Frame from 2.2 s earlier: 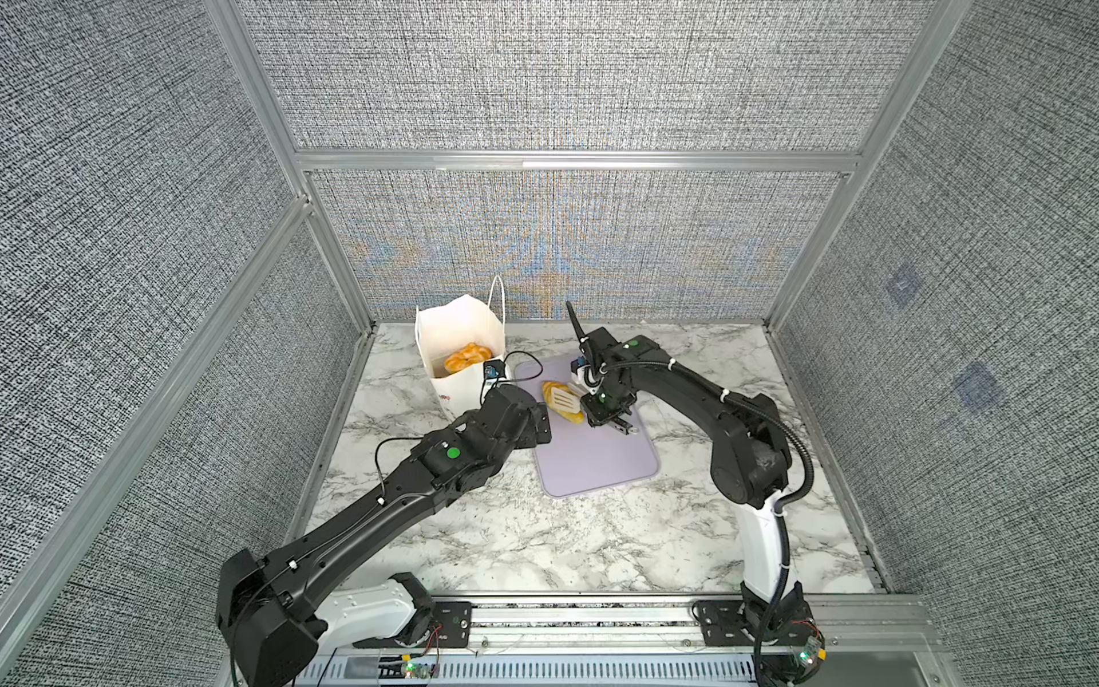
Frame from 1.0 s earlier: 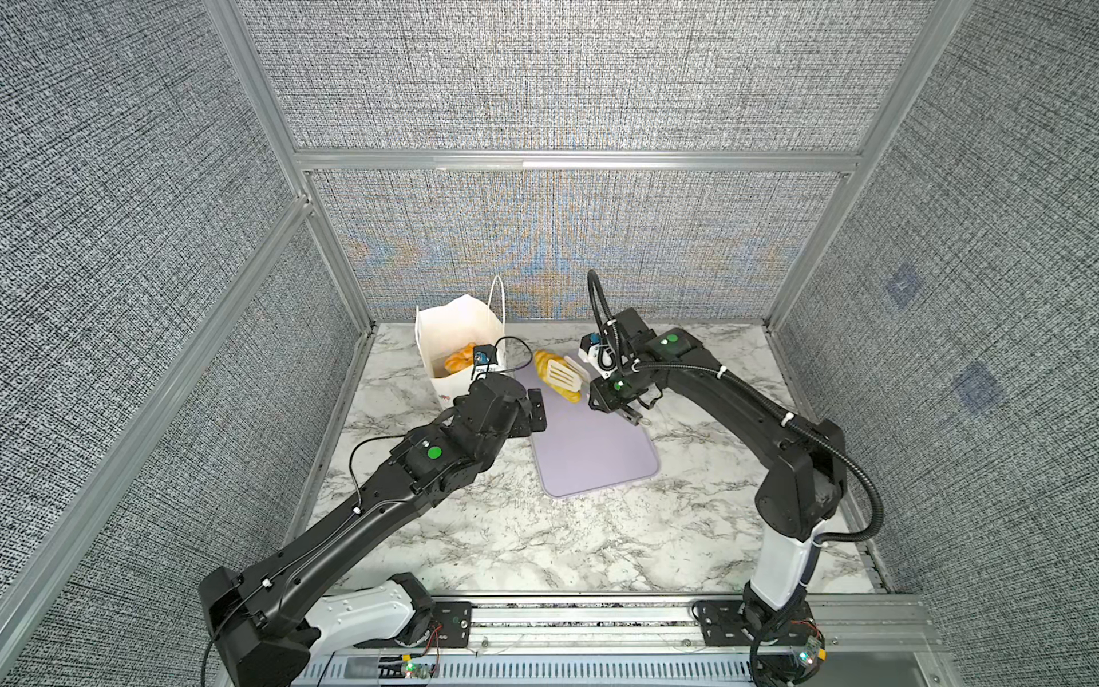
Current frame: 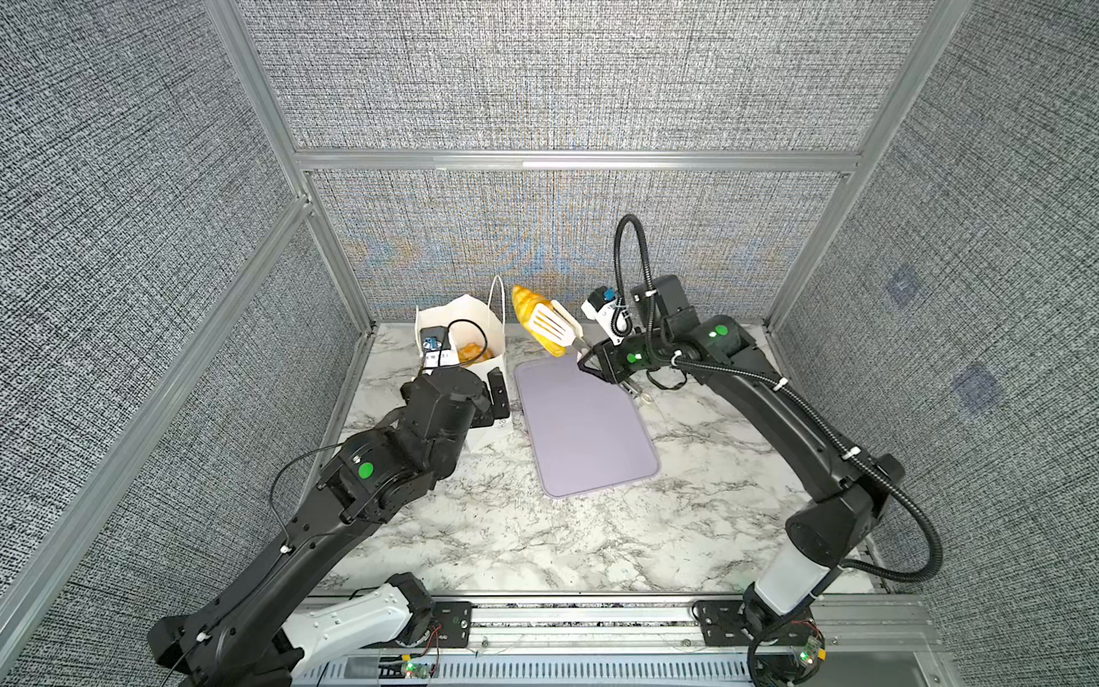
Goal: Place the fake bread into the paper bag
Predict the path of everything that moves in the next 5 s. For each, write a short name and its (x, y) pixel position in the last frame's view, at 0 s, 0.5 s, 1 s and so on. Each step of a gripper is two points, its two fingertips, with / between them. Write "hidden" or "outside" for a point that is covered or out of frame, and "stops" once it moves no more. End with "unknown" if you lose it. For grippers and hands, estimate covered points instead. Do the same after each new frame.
golden fake croissant: (539, 319) (489, 302) (462, 311) (455, 333) (448, 355) (459, 357) hidden hidden (453, 357) stops
metal tongs with white slotted tips: (584, 349) (546, 338) (522, 339) (519, 339) (516, 340) (527, 339) (569, 336) (613, 343) (654, 362) (684, 392) (690, 401)
robot's left gripper: (439, 378)/(498, 372) (415, 383)/(475, 373) (403, 397)/(463, 385) (403, 401)/(462, 389) (413, 395)/(471, 385) (425, 384)/(482, 375) (450, 369)/(505, 363) (483, 363)/(536, 361) (513, 363)/(564, 364) (530, 376)/(579, 378) (528, 380)/(577, 381)
robot's right gripper: (580, 365)/(590, 359) (540, 354)/(549, 348) (508, 357)/(517, 351) (502, 358)/(514, 352) (503, 361)/(522, 351) (514, 356)/(533, 344) (554, 352)/(575, 337) (606, 352)/(630, 340) (637, 378)/(662, 369) (679, 409)/(707, 406) (678, 417)/(705, 418)

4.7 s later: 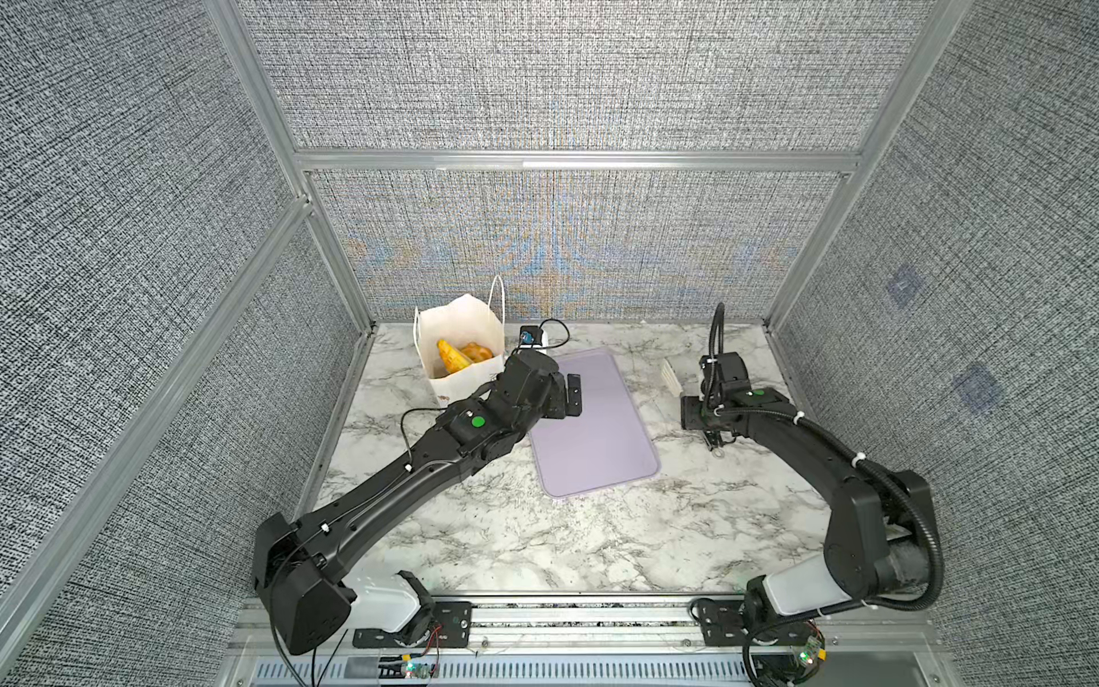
robot's left gripper: (529, 379)/(578, 381) (528, 381)/(577, 382) (528, 383)/(577, 384) (528, 384)/(576, 386) (517, 393)/(566, 394) (469, 422)/(518, 416) (430, 434)/(479, 422) (394, 435)/(441, 422) (392, 434)/(439, 427) (397, 415)/(442, 412) (398, 415)/(444, 412)
robot's right gripper: (682, 415)/(710, 416) (673, 418)/(700, 420) (670, 423)/(698, 425) (665, 429)/(702, 431) (669, 420)/(710, 421) (701, 418)/(746, 419) (712, 420)/(755, 427) stops

